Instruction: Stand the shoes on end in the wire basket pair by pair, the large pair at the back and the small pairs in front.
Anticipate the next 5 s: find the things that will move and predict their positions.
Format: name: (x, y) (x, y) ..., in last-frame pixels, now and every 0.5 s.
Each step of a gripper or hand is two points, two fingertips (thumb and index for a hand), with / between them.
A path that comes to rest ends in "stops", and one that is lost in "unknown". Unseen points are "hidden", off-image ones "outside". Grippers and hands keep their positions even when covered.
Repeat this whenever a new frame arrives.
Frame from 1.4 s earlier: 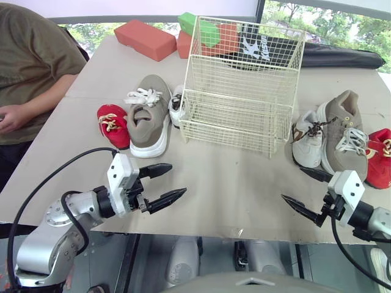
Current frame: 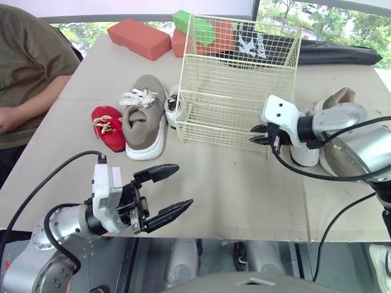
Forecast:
cream wire basket: (237, 85) (239, 88) (241, 91) stops
large taupe sneaker: (145, 117) (147, 117) (148, 116) (147, 117) (149, 116) (151, 116) (152, 116) stops
left gripper: (180, 167)/(194, 200) (163, 160)/(182, 185) (146, 152)/(170, 170) (125, 139)/(154, 148) (126, 136)/(152, 138) (109, 95)/(123, 93) (104, 94)/(123, 91) (122, 130)/(153, 128) (133, 124)/(162, 125) (143, 118)/(172, 121) (146, 121)/(165, 122)
right gripper: (250, 130)/(249, 140) (252, 127)/(249, 147) (253, 124)/(250, 155) (252, 123)/(246, 165) (254, 122)/(243, 168) (256, 104)/(242, 150) (259, 98)/(245, 144) (260, 106)/(250, 151) (261, 110)/(251, 156) (262, 114)/(252, 161) (262, 114)/(253, 162)
person's hand: (0, 116)/(0, 131) (0, 113)/(0, 129) (0, 111)/(0, 128) (0, 117)/(0, 136) (3, 130)/(3, 147) (4, 134)/(3, 149) (4, 134)/(3, 149) (5, 134)/(4, 149) (4, 135)/(3, 150) stops

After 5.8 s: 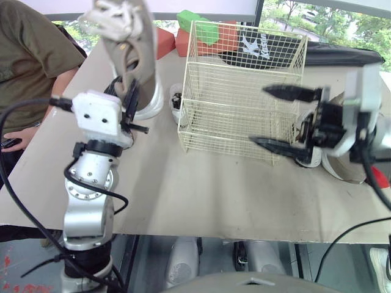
cream wire basket: (242, 91) (238, 89) (236, 88) (235, 86) stops
large taupe sneaker: (129, 49) (253, 77) (279, 81) (271, 71) (233, 38) (231, 34) (255, 34) (265, 28) (275, 23) (251, 28) (227, 32)
large taupe sneaker: (344, 137) (345, 135) (345, 133) (343, 132) stops
small white shoe: (179, 104) (174, 104) stops
left gripper: (121, 78)/(136, 79) (203, 82)/(204, 98) (221, 79)/(219, 97) (206, 61)/(205, 74) (150, 8)/(156, 8) (191, 40)/(198, 42) (205, 38)/(209, 42) (217, 23)/(222, 25) (229, 7)/(235, 9) (221, 10)/(228, 14) (214, 12)/(221, 19)
right gripper: (262, 89)/(248, 138) (268, 15)/(257, 64) (269, 27)/(262, 61) (265, 45)/(262, 61) (248, 4)/(246, 11) (238, 0)/(236, 0) (264, 0)/(261, 0) (275, 0)/(272, 0) (286, 0)/(282, 0) (275, 0)/(264, 10) (264, 0)/(247, 19)

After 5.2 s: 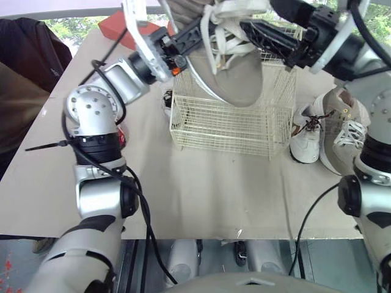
cream wire basket: (233, 85) (237, 85) (240, 85) (243, 85) (238, 85) (235, 85) (237, 85) (239, 85) stops
large taupe sneaker: (217, 34) (216, 25) (216, 17) (215, 9) (219, 20) (216, 25) (230, 32) (249, 37) (258, 37) (249, 38) (246, 44)
small white shoe: (172, 103) (174, 102) (176, 102) (178, 101) (175, 102) (173, 102) (175, 102) (176, 102) stops
left gripper: (211, 13)/(219, 21) (211, 9)/(219, 14) (211, 4)/(219, 7) (211, 0)/(219, 0) (215, 9)/(223, 21) (205, 6)/(211, 15) (189, 3)/(195, 7) (200, 11)/(212, 38) (220, 25)/(236, 71) (231, 35)/(238, 46) (194, 17)/(201, 18)
right gripper: (260, 0)/(239, 23) (285, 25)/(258, 54) (309, 50)/(277, 84) (334, 75)/(296, 114) (335, 77)/(296, 115) (328, 76)/(292, 114) (322, 74)/(289, 113) (318, 76)/(285, 114) (314, 78)/(283, 115) (315, 78)/(283, 115) (315, 81)/(283, 118)

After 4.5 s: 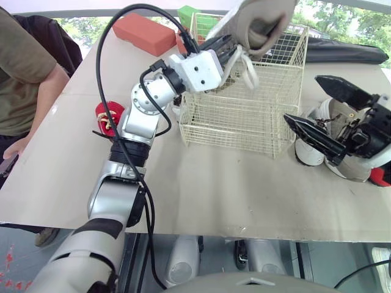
cream wire basket: (242, 85) (241, 85) (240, 85) (239, 85) (238, 85) (239, 84) (234, 85) (233, 84) stops
large taupe sneaker: (249, 38) (246, 44) (244, 45) (242, 47) (241, 48) (241, 47) (236, 45) (227, 43) (217, 42) (210, 40) (212, 41)
large taupe sneaker: (346, 137) (344, 136) (343, 134) (341, 133) (340, 132) (339, 129) (364, 40) (329, 30) (294, 20) (266, 15) (265, 27)
small white shoe: (180, 102) (178, 102) (177, 103) (177, 103) (176, 104) (177, 104) (172, 104) (171, 104) stops
small white shoe: (310, 137) (309, 136) (307, 136) (306, 135) (305, 135) (305, 134) (302, 134) (300, 134) stops
left gripper: (231, 35)/(238, 46) (194, 17)/(201, 18) (211, 60)/(221, 74) (228, 103)/(240, 130) (239, 131)/(254, 168) (241, 130)/(253, 168) (236, 112)/(252, 142) (225, 105)/(244, 132) (215, 98)/(236, 122) (204, 91)/(228, 113) (190, 85)/(216, 109)
right gripper: (315, 78)/(283, 115) (315, 81)/(283, 118) (328, 95)/(306, 124) (340, 110)/(328, 130) (347, 122)/(342, 134) (348, 123)/(345, 128) (376, 40)/(371, 48) (341, 26)/(336, 33) (306, 11)/(301, 18) (280, 4)/(273, 10) (289, 23)/(270, 31)
person's hand: (4, 157)/(5, 175) (2, 159)/(4, 177) (2, 161)/(2, 179) (1, 163)/(1, 180) (0, 164)/(0, 181) (0, 162)/(0, 180) (0, 166)/(0, 183) (0, 167)/(0, 184) stops

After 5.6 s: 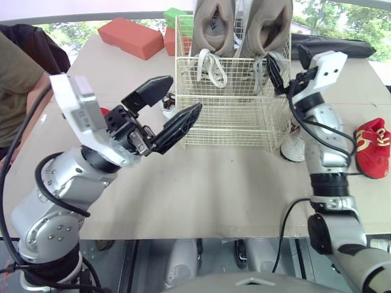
cream wire basket: (233, 82) (238, 82) (245, 83) (245, 83) (245, 83) (245, 83) (242, 82) (240, 81) (238, 81) (241, 82) (243, 82)
large taupe sneaker: (213, 42) (219, 42) (227, 43) (227, 43) (227, 43) (227, 43) (224, 42) (221, 41) (219, 40) (223, 41) (226, 42)
large taupe sneaker: (264, 42) (269, 44) (276, 46) (276, 46) (276, 46) (276, 46) (274, 45) (271, 44) (270, 43) (273, 44) (276, 45)
small white shoe: (170, 104) (173, 104) (180, 104) (191, 91) (203, 77) (215, 64) (221, 73) (227, 82) (230, 85) (218, 70) (206, 55)
small white shoe: (298, 134) (302, 136) (307, 137) (307, 137) (307, 137) (307, 137) (305, 136) (303, 135) (302, 134) (304, 136) (306, 137)
left gripper: (173, 78)/(202, 104) (166, 103)/(189, 118) (150, 117)/(175, 120) (159, 106)/(178, 112) (168, 95)/(181, 104) (177, 84)/(185, 96) (176, 74)/(183, 85) (174, 65)/(182, 74) (174, 56)/(182, 64) (178, 52)/(186, 58) (182, 48)/(189, 53)
right gripper: (301, 45)/(268, 55) (296, 87)/(272, 117) (286, 137)/(271, 177) (293, 107)/(277, 152) (300, 78)/(283, 127) (307, 49)/(290, 102) (283, 60)/(270, 97) (259, 71)/(250, 92) (243, 81)/(237, 92) (261, 88)/(249, 109) (279, 95)/(262, 125)
person's hand: (0, 170)/(0, 185) (0, 165)/(0, 182) (5, 157)/(6, 174) outside outside outside outside outside outside outside outside

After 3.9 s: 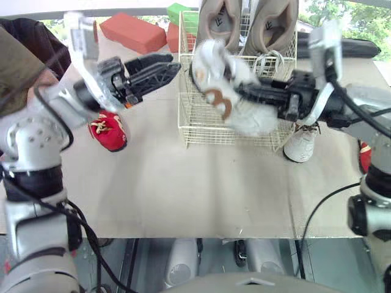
cream wire basket: (238, 81) (240, 81) (243, 82) (246, 83) (244, 82) (242, 82) (239, 83) stops
large taupe sneaker: (219, 40) (222, 41) (225, 42) (229, 43) (227, 42) (225, 42) (222, 43) (221, 44) (219, 43) (218, 43) (221, 43)
large taupe sneaker: (269, 43) (272, 44) (276, 45) (279, 46) (277, 45) (274, 45) (270, 46) stops
small white shoe: (232, 89) (220, 73) (208, 58) (196, 43) (216, 38) (216, 78) (213, 80) stops
small white shoe: (302, 134) (304, 135) (306, 136) (308, 137) (307, 137) (305, 136) (302, 135) (303, 135) (324, 94) (321, 47) (280, 51)
left gripper: (173, 57)/(181, 65) (177, 53)/(185, 60) (181, 49)/(188, 54) (185, 45)/(192, 48) (203, 37)/(212, 45) (202, 69)/(211, 92) (220, 107)/(225, 135) (232, 132)/(238, 166) (235, 135)/(242, 172) (228, 126)/(237, 161) (216, 118)/(229, 150)
right gripper: (239, 79)/(234, 89) (257, 86)/(247, 105) (275, 93)/(260, 122) (293, 100)/(272, 139) (313, 116)/(287, 154) (315, 118)/(287, 154) (328, 129)/(302, 147) (318, 131)/(306, 139) (329, 93)/(325, 99) (333, 50)/(325, 56) (301, 54)/(286, 62)
person's hand: outside outside outside (3, 157)/(5, 174) (2, 159)/(3, 176) (3, 159)/(4, 176) (1, 163)/(1, 179) (0, 165)/(0, 181) stops

